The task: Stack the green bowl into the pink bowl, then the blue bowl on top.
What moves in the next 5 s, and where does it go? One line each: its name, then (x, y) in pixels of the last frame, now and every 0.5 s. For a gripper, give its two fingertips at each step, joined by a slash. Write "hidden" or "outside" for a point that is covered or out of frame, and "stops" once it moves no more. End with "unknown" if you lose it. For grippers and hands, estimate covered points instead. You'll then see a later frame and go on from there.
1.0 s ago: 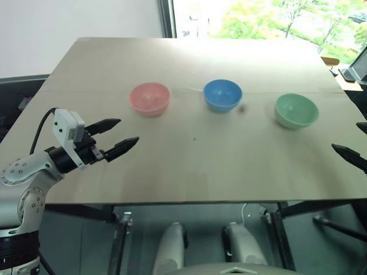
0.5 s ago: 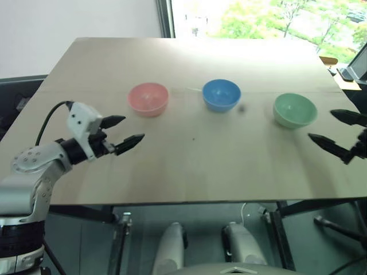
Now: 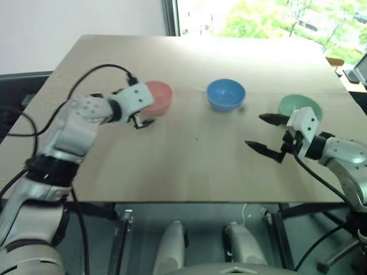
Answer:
pink bowl: (153, 99) (156, 97) (195, 109) (198, 124) (199, 127) (197, 127) (195, 127) (197, 128) (194, 129) stops
green bowl: (300, 112) (300, 112) (300, 112) (299, 111) (298, 111) (303, 107) (239, 93) (195, 123) (194, 125) stops
blue bowl: (226, 95) (226, 95) (226, 95) (224, 95) (224, 95) (222, 95) (220, 95) (225, 95) (221, 95) (220, 93) (225, 85)
left gripper: (146, 101)/(155, 120) (161, 105)/(166, 115) (191, 127)/(194, 132) (201, 113)/(202, 137) (195, 101)/(201, 132) (192, 112)/(201, 142) (166, 118)/(179, 143) (148, 120)/(164, 143) (137, 122)/(157, 142) (130, 122)/(153, 141) (133, 122)/(156, 142)
right gripper: (259, 116)/(245, 142) (258, 113)/(242, 138) (275, 118)/(258, 142) (282, 117)/(262, 138) (296, 120)/(278, 129) (292, 113)/(284, 119) (235, 106)/(229, 112) (197, 117)/(193, 136) (216, 102)/(213, 120) (227, 98)/(224, 112) (227, 101)/(223, 105)

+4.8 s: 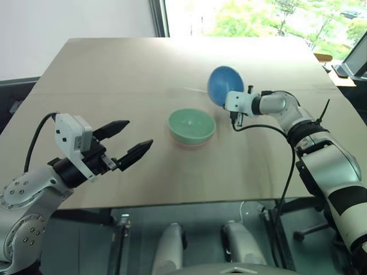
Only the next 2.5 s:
blue bowl: (225, 87) (225, 82) (202, 61) (198, 103) (198, 111) (198, 119)
left gripper: (130, 121)/(153, 140) (139, 124)/(161, 144) (140, 118)/(160, 139) (139, 119)/(156, 145) (131, 120)/(149, 144) (122, 121)/(143, 143)
right gripper: (227, 102)/(224, 107) (226, 100)/(223, 104) (207, 85)/(206, 91) (208, 120)/(207, 126) (239, 117)/(234, 133) (270, 114)/(261, 140)

